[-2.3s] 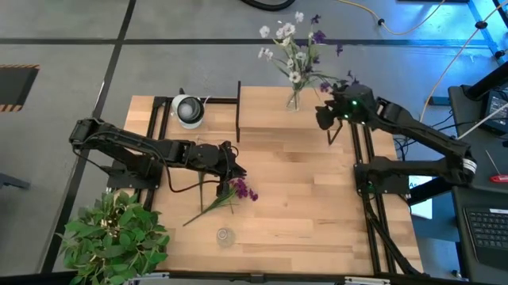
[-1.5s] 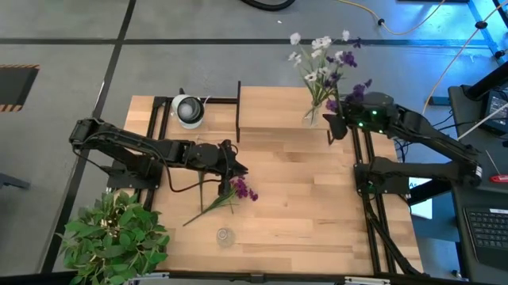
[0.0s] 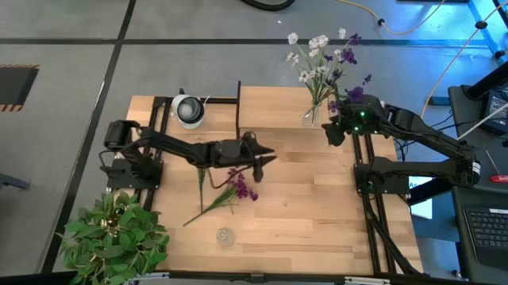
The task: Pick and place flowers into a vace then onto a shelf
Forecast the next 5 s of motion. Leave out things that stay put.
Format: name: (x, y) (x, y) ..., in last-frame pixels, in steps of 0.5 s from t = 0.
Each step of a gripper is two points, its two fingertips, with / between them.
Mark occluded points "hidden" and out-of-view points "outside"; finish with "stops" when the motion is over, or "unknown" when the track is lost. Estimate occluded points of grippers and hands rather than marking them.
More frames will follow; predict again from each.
glass vase with white and purple flowers: (325, 78) (329, 78) (333, 78) (336, 78) (336, 78) (335, 78) (336, 79) (338, 79) stops
robot's left gripper: (275, 152)/(277, 157) (297, 144)/(299, 149) (296, 138)/(298, 143) (295, 137)/(297, 142) (300, 136)/(301, 141) (314, 131)/(316, 136) (316, 126)/(319, 131) (312, 120)/(315, 124) stops
robot's right gripper: (322, 126)/(329, 119) (323, 134)/(330, 127) (328, 143)/(334, 136) (333, 144)/(338, 137) (332, 144)/(338, 137) (331, 144)/(337, 137) (329, 141)/(334, 135) (328, 141)/(334, 134) (328, 149)/(331, 143) (333, 164)/(332, 160) (341, 161)/(337, 155)

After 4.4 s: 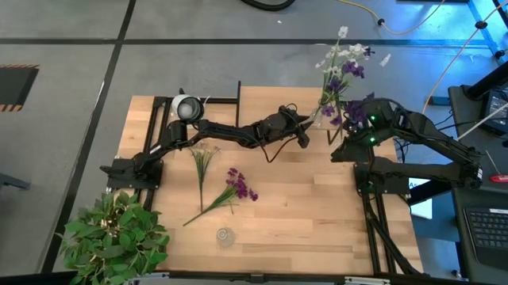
robot's left gripper: (310, 117)/(313, 121) (310, 116)/(313, 121) (309, 116)/(313, 120) (306, 114)/(310, 118) (314, 129)/(315, 136) (276, 158)/(277, 165) (247, 183)/(249, 189) (219, 203)/(222, 209) (216, 209)/(219, 213) (205, 199)/(209, 203) (213, 202)/(219, 210)
robot's right gripper: (331, 161)/(331, 156) (338, 163)/(335, 158) (353, 151)/(351, 144) (360, 151)/(361, 143) (352, 152)/(354, 143) (333, 156)/(332, 146) (320, 168)/(317, 158) (320, 169)/(316, 159) (315, 166)/(313, 155) stops

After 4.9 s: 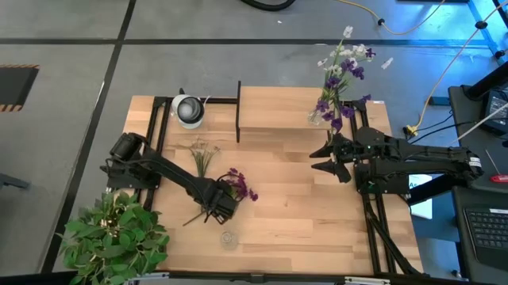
magenta flower bunch: (228, 196) (229, 197) (233, 179) (237, 161) (246, 181) (245, 196) (230, 195) (223, 201) (224, 207) (225, 213) (221, 212)
robot's left gripper: (211, 202)/(217, 209) (216, 204)/(220, 210) (219, 204)/(220, 204) (235, 176)/(235, 176) (248, 187)/(248, 187) (248, 213)/(248, 214) (233, 206)/(233, 207) (230, 219)/(230, 220) (229, 228)/(228, 229) (228, 232)/(228, 232) (227, 224)/(227, 225)
robot's right gripper: (312, 167)/(310, 157) (312, 167)/(310, 157) (312, 167)/(310, 157) (312, 167)/(310, 158) (312, 167)/(310, 158) (312, 167)/(310, 158) (311, 163)/(309, 154) (309, 157)/(309, 149) (307, 156)/(308, 149) (302, 155)/(303, 148) (300, 155)/(302, 148)

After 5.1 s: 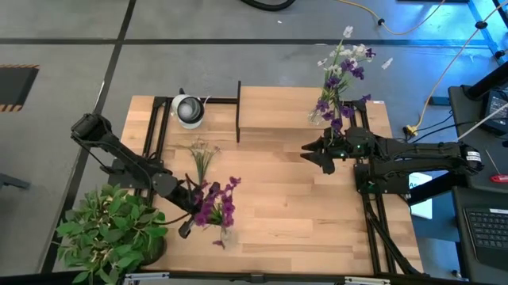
magenta flower bunch: (218, 210) (223, 214) (231, 219) (231, 219) (230, 220) (224, 220) (219, 219) (216, 214) (216, 212) (220, 215) (222, 216)
robot's left gripper: (225, 224)/(225, 225) (227, 226)/(226, 226) (231, 228)/(231, 229) (234, 223)/(231, 228) (231, 224)/(228, 230) (229, 224)/(226, 232) (227, 228)/(221, 239) (224, 218)/(219, 229) (225, 218)/(221, 229) (218, 208)/(217, 217) (212, 193)/(216, 197)

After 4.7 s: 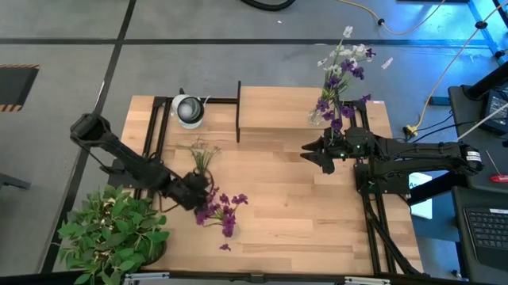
white flower bunch: (202, 169) (202, 169) (202, 169) (202, 169) (202, 169) (202, 169) (204, 167) (214, 161) (225, 154) (264, 123) (279, 135)
robot's left gripper: (211, 196)/(213, 203) (214, 187)/(218, 191) (208, 170)/(211, 173) (198, 171)/(206, 176) (196, 173)/(205, 176) (200, 176)/(209, 179) (201, 178)/(208, 181) (204, 179)/(204, 179) (223, 165)/(223, 165) (262, 141)/(262, 141) (280, 158)/(280, 158)
robot's right gripper: (300, 155)/(302, 148) (301, 157)/(302, 149) (301, 160)/(302, 151) (301, 161)/(301, 151) (301, 161)/(301, 151) (301, 161)/(302, 151) (302, 162)/(302, 153) (302, 162)/(302, 153) (303, 168)/(302, 158) (303, 164)/(300, 154) (293, 168)/(288, 157)

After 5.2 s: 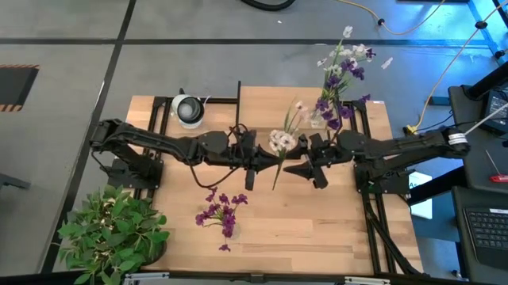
magenta flower bunch: (222, 216) (222, 216) (222, 216) (222, 216) (222, 216) (222, 216) (222, 216) (220, 220) (216, 229) stops
white flower bunch: (285, 140) (284, 138) (284, 139) (286, 142) (289, 145) (295, 143) (309, 148) (314, 172) (312, 194) (292, 210) (288, 214)
robot's left gripper: (282, 160)/(282, 160) (282, 156)/(282, 157) (282, 158)/(282, 158) (284, 160)/(284, 160) (283, 163)/(283, 163) (282, 166)/(281, 172) (255, 157)/(256, 161) (233, 188)/(233, 188) (222, 200)/(222, 200) (224, 191)/(224, 192) (205, 172)/(206, 173)
robot's right gripper: (284, 169)/(281, 158) (283, 174)/(278, 164) (281, 171)/(279, 165) (279, 171)/(276, 165) (278, 171)/(277, 169) (279, 171)/(279, 170) (295, 167)/(295, 167) (299, 191)/(299, 191) (291, 210)/(290, 209) (266, 224)/(266, 224) (264, 226)/(264, 225)

